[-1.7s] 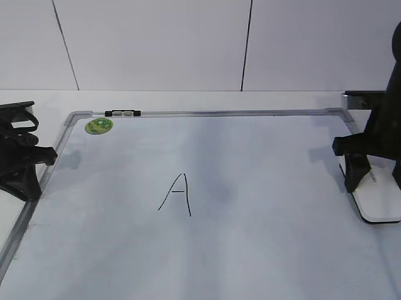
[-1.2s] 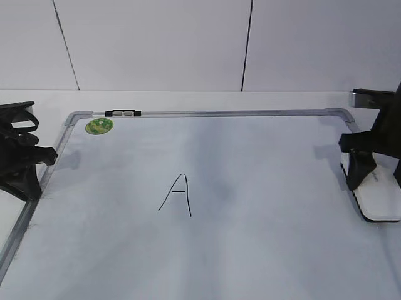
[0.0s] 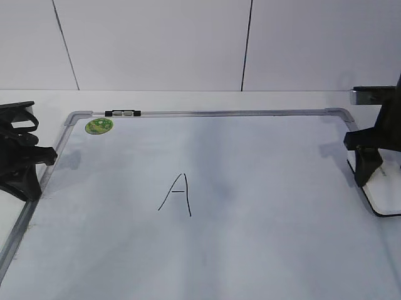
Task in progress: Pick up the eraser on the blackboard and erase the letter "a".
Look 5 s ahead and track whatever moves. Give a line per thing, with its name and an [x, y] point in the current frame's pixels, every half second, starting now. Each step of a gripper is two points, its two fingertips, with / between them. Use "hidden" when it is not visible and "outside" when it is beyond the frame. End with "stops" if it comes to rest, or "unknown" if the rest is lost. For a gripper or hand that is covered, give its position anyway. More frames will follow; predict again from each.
white eraser with black base: [380, 182] [375, 184] [371, 186] stops
left gripper: [36, 199]/[27, 201] [36, 199]/[27, 201] [36, 199]/[27, 201] [36, 199]/[27, 201] [36, 199]/[27, 201] [36, 199]/[27, 201] [35, 195]/[26, 196] [29, 167]/[17, 167] [23, 139]/[8, 138] [18, 114]/[0, 113] outside
right gripper: [360, 186]/[400, 184] [354, 188]/[400, 186] [351, 190]/[400, 189] [351, 191]/[400, 190] [353, 191]/[400, 190] [352, 186]/[398, 185] [343, 148]/[386, 149] [348, 131]/[391, 132] [353, 114]/[396, 115] [360, 93]/[400, 94] [375, 69]/[400, 70]

